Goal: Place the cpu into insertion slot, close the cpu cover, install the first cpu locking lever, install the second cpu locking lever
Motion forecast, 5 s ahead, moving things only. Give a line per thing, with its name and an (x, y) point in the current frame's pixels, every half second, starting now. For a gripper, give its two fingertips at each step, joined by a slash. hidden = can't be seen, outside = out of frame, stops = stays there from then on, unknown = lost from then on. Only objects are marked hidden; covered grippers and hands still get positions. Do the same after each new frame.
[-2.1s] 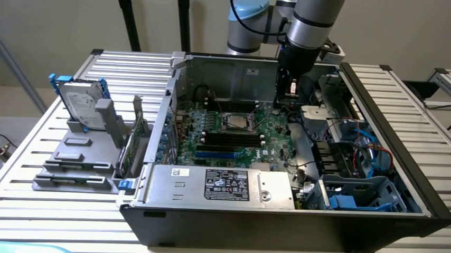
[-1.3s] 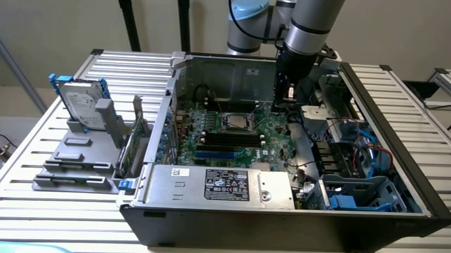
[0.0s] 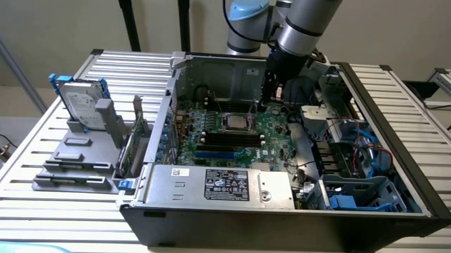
metal cpu locking lever: (254, 119) (253, 119) (251, 119) (250, 119) (248, 119) (246, 120) (244, 122) (242, 124) (240, 126) (238, 128) (238, 129)
gripper: (261, 111)/(261, 111) (256, 111)/(256, 110) (251, 111)/(251, 111) (248, 112)/(248, 112) (243, 113)/(243, 113) (235, 115)/(235, 115) (228, 115)/(228, 115) (226, 117)/(226, 116) (226, 118)/(226, 118) (225, 120)/(225, 120) (224, 122)/(224, 122)

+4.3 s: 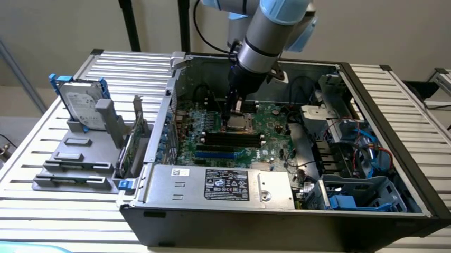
gripper: (225, 120)/(225, 119) (224, 121)/(225, 121) (224, 123)/(224, 123) (224, 123)/(224, 123) (224, 118)/(224, 118) (218, 117)/(218, 117) (211, 118)/(211, 117) stops

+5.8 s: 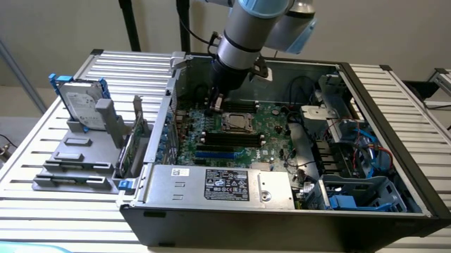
gripper: (209, 115)/(209, 115) (209, 112)/(209, 112) (209, 109)/(209, 109) (210, 106)/(210, 106) (211, 104)/(211, 104) stops

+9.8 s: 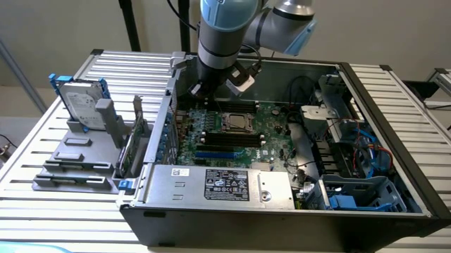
metal cpu locking lever: (218, 103) (219, 103) (220, 103) (223, 103) (227, 103) (229, 104) (231, 105) stops
gripper: (209, 97)/(209, 97) (210, 96)/(211, 96) (213, 95)/(213, 95) (217, 95)/(217, 95) (224, 95)/(224, 95) (226, 95)/(226, 95) (226, 96)/(226, 96) (226, 98)/(226, 98) (226, 100)/(226, 100) (227, 102)/(227, 101) (226, 104)/(226, 104)

